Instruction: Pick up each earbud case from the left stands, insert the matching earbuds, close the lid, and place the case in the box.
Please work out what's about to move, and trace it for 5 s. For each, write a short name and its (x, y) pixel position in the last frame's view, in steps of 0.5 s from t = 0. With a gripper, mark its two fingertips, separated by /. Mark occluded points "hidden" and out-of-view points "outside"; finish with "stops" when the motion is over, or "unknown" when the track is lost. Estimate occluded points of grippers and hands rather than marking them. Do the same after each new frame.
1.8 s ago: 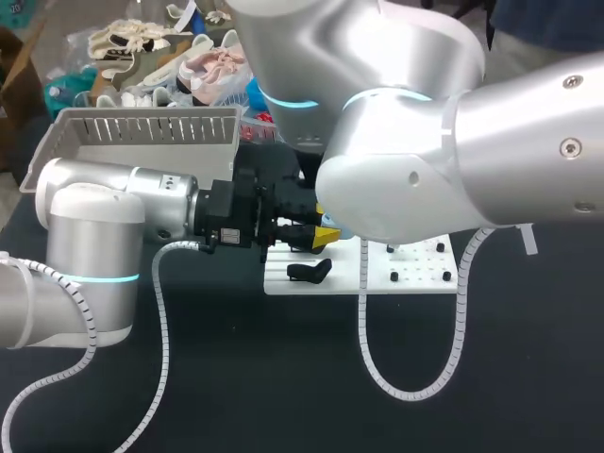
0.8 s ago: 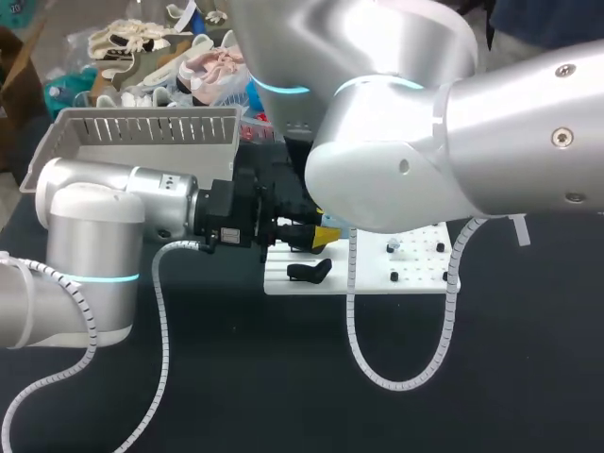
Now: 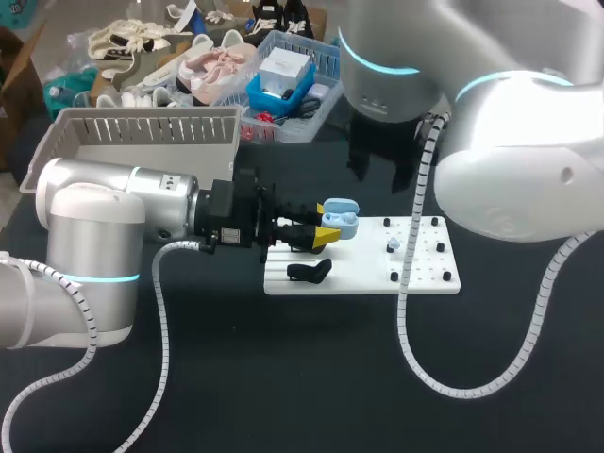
robot's right gripper: (369, 178)/(396, 189) (403, 196)/(429, 207) (405, 214)/(429, 224) (399, 229)/(425, 239) (388, 240)/(414, 249) (383, 243)/(407, 251) (384, 243)/(404, 250) (387, 244)/(401, 249) (387, 245)/(400, 250) (390, 244)/(398, 246) (391, 235)/(399, 238)

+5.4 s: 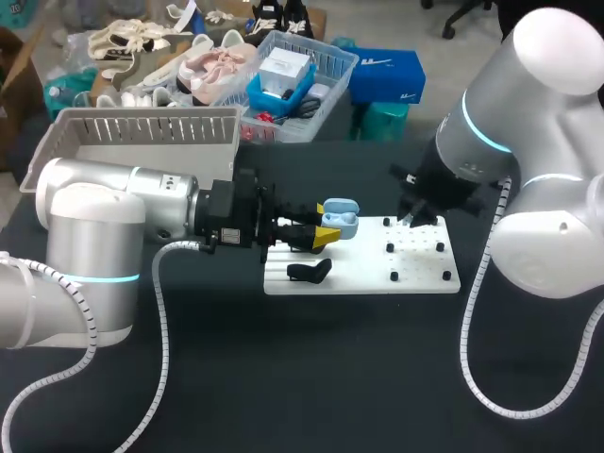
light blue earbud: (407, 220) (423, 176) (401, 177) (379, 179) (359, 181) (350, 187) (340, 193) (338, 187) (336, 198) (334, 206) (332, 212)
robot's right gripper: (405, 218)/(413, 222) (421, 173)/(429, 177) (392, 166)/(401, 170) (361, 183)/(370, 186) (359, 179)/(368, 182) (354, 187)/(363, 187) (340, 194)/(348, 194) (339, 187)/(347, 187) (334, 200)/(343, 199) (336, 202)/(344, 202) (333, 209)/(341, 208)

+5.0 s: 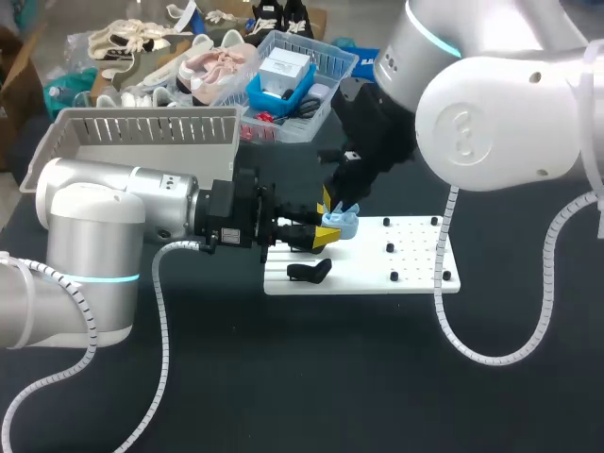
light blue earbud case: (340, 219) (340, 219) (340, 219) (340, 219) (340, 219) (340, 219) (340, 219) (340, 219) (340, 220) (340, 224) (308, 195)
robot's left gripper: (339, 220)/(339, 233) (339, 221)/(339, 234) (339, 220)/(339, 233) (339, 221)/(339, 233) (340, 220)/(339, 233) (339, 220)/(339, 233) (339, 220)/(339, 233) (339, 220)/(339, 233) (339, 221)/(339, 233) (339, 221)/(339, 233) (308, 186)/(309, 199)
robot's right gripper: (333, 209)/(341, 208) (333, 211)/(341, 210) (331, 211)/(339, 210) (332, 215)/(339, 214) (325, 213)/(344, 211) (332, 193)/(356, 191) (337, 188)/(387, 187) (341, 194)/(394, 193) (344, 198)/(400, 198) (347, 188)/(404, 190) (360, 185)/(417, 193)

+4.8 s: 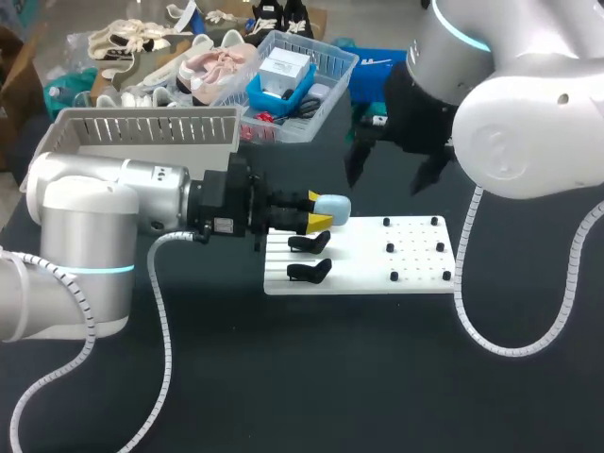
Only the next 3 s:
light blue earbud case: (332, 210) (273, 173) (212, 172) (189, 163) (170, 159) (165, 177) (160, 192)
robot's left gripper: (331, 207)/(331, 220) (270, 170)/(272, 183) (207, 171)/(213, 181) (170, 164)/(177, 171) (165, 159)/(173, 165) (163, 151)/(185, 165) (178, 141)/(204, 172)

